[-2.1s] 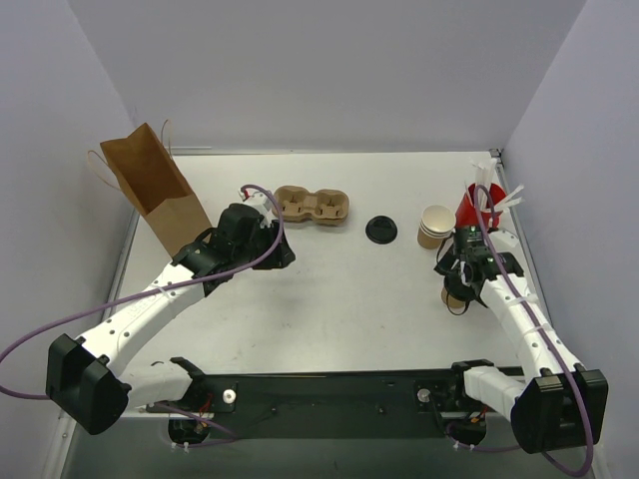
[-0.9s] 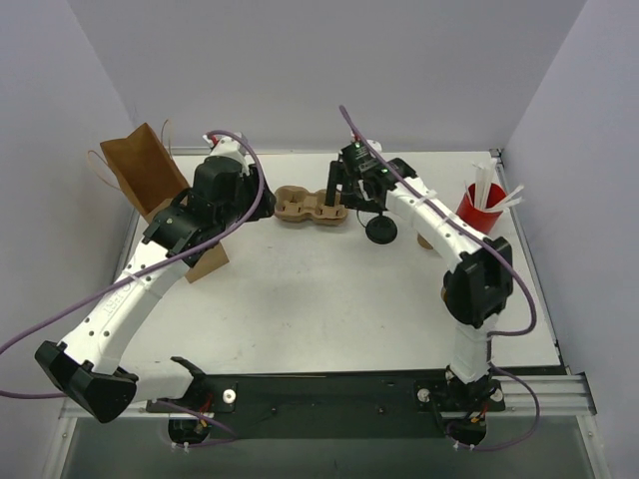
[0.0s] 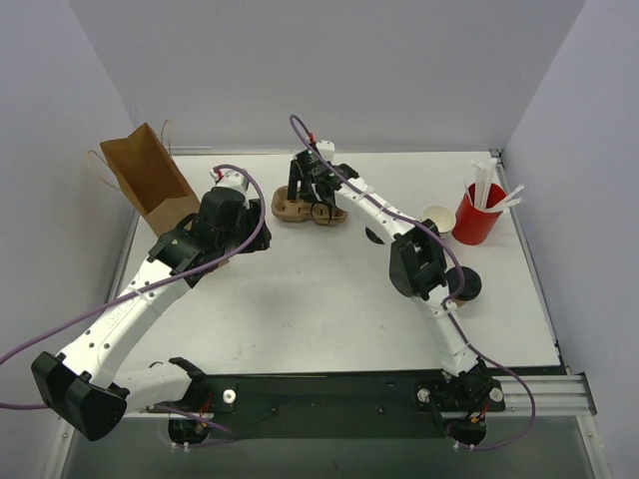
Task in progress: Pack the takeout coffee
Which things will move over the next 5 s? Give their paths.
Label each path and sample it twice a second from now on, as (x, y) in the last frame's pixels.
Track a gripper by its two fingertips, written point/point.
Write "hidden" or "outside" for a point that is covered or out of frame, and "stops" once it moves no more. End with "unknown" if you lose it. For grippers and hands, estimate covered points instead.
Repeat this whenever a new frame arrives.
cardboard cup carrier: (310, 205) (310, 206) (322, 215) (327, 220) (328, 220) stops
cardboard cup carrier: (310, 208) (310, 209) (322, 218) (327, 223) (328, 223) stops
left gripper: (255, 251)/(270, 244) (255, 251)/(270, 244) (255, 252)/(270, 245) (255, 252)/(270, 245) (255, 252)/(270, 245) (256, 252)/(271, 245) (259, 252)/(274, 245) (261, 252)/(276, 245) (272, 244)/(285, 238) (290, 229)/(300, 225) (293, 228)/(302, 224)
right gripper: (291, 200)/(313, 203) (297, 214)/(316, 216) (306, 216)/(326, 217) (311, 218)/(330, 219) (313, 220)/(332, 221) (315, 221)/(334, 222) (317, 220)/(336, 221) (318, 219)/(338, 220) (333, 220)/(351, 222) (359, 223)/(373, 226) (359, 222)/(373, 225)

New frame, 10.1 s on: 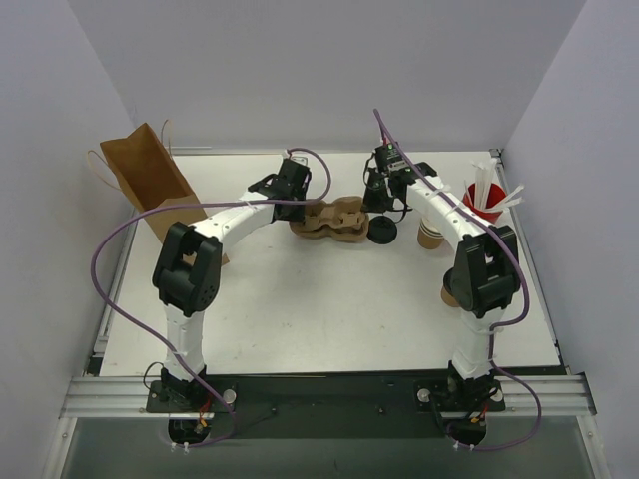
cardboard cup carrier: (329, 216) (329, 216) (330, 212) (331, 211) (340, 278) (341, 298) stops
left gripper: (298, 222)/(304, 219) (298, 224)/(304, 221) (297, 219)/(303, 216) (296, 213)/(302, 210) (304, 284)/(307, 278) (305, 292)/(309, 285) (275, 259)/(289, 253) (266, 254)/(280, 249) (266, 254)/(280, 249) (266, 252)/(280, 246) (259, 240)/(273, 233)
right gripper: (363, 209)/(369, 212) (363, 209)/(369, 212) (364, 210)/(370, 213) (367, 215)/(373, 218) (374, 273)/(380, 277) (369, 269)/(388, 274) (329, 281)/(350, 289) (324, 287)/(345, 295) (323, 289)/(343, 296) (324, 291)/(340, 297) (327, 293)/(338, 297)

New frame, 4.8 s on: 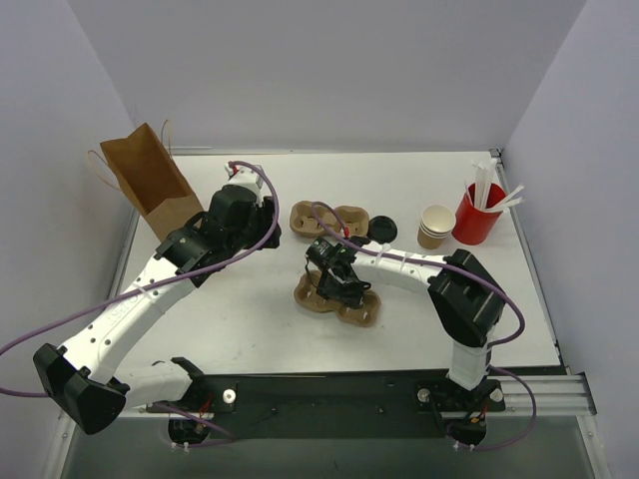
brown paper bag: (166, 203) (166, 203) (166, 203) (166, 203) (166, 203) (166, 203) (171, 206) (190, 202) (237, 227) (268, 245) (287, 254)
cardboard cup carrier: (337, 297) (340, 292) (342, 287) (344, 285) (344, 282) (345, 281) (347, 280) (353, 264) (377, 236) (383, 220) (376, 215)
left gripper: (266, 249)/(280, 243) (246, 222)/(261, 214) (213, 198)/(230, 189) (162, 177)/(179, 172) (130, 162)/(147, 159) (130, 164)/(145, 161) (133, 166)/(141, 163) (175, 161)/(180, 158) (227, 206)/(232, 202) (250, 234)/(255, 230) (266, 246)/(270, 242)
right gripper: (326, 293)/(337, 298) (329, 291)/(339, 294) (332, 289)/(340, 290) (335, 287)/(343, 288) (336, 285)/(344, 286) (337, 283)/(345, 284) (339, 281)/(347, 282) (344, 265)/(350, 269) (373, 236)/(378, 242) (374, 219)/(379, 224) (363, 213)/(367, 218)

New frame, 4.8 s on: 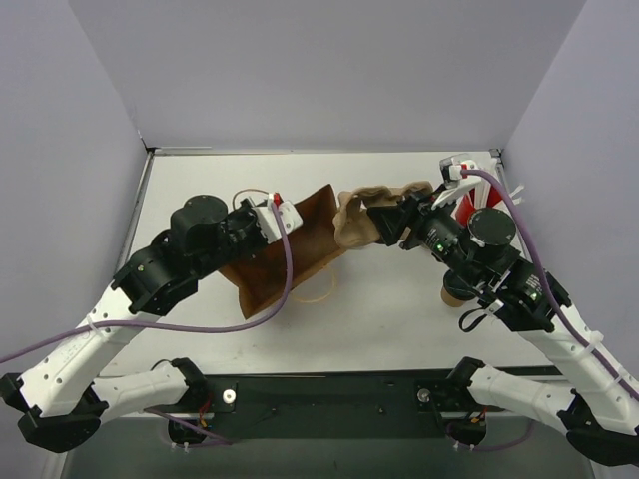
brown paper bag: (283, 253) (294, 256) (297, 250) (298, 244) (294, 239) (293, 239) (293, 239) (294, 248) (301, 253) (308, 258) (309, 263)
cardboard cup carrier: (381, 213) (366, 218) (363, 205) (360, 197) (341, 210) (317, 234) (298, 261) (297, 264) (302, 263) (309, 270) (310, 275)
left gripper: (260, 245)/(264, 242) (277, 247)/(281, 243) (276, 243)/(280, 239) (274, 237)/(278, 233) (269, 231)/(273, 227) (263, 229)/(267, 225) (262, 235)/(266, 231) (268, 248)/(272, 244) (276, 245)/(280, 241) (289, 235)/(293, 231) (294, 233)/(298, 229)
right gripper: (367, 211)/(371, 216) (356, 218)/(360, 224) (361, 207)/(363, 213) (367, 199)/(366, 206) (351, 208)/(350, 216) (319, 232)/(319, 239) (300, 259)/(302, 265) (303, 260)/(307, 266) (308, 256)/(312, 262) (312, 261)/(317, 267) (313, 264)/(318, 269)

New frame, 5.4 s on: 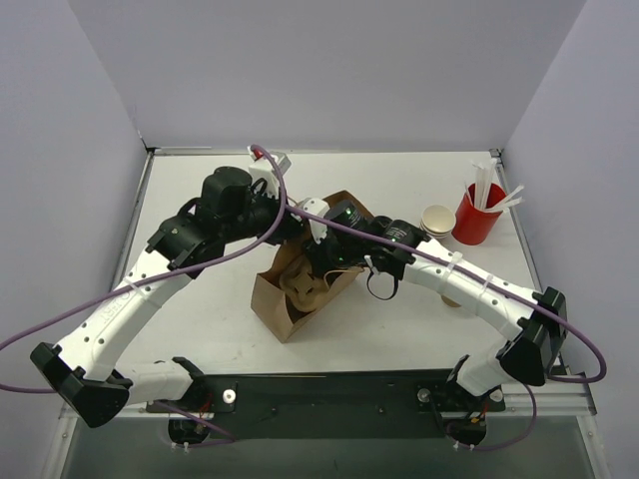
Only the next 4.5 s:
brown paper bag: (308, 267) (303, 269) (301, 267) (301, 266) (302, 265) (303, 265) (304, 264) (307, 261) (310, 257) (313, 253)
right gripper: (312, 264)/(318, 269) (310, 267)/(316, 272) (308, 267)/(314, 272) (306, 268)/(312, 273) (301, 266)/(313, 272) (297, 242)/(312, 257) (319, 221)/(335, 240) (373, 231)/(391, 244) (368, 244)/(384, 258) (384, 216)/(403, 235)

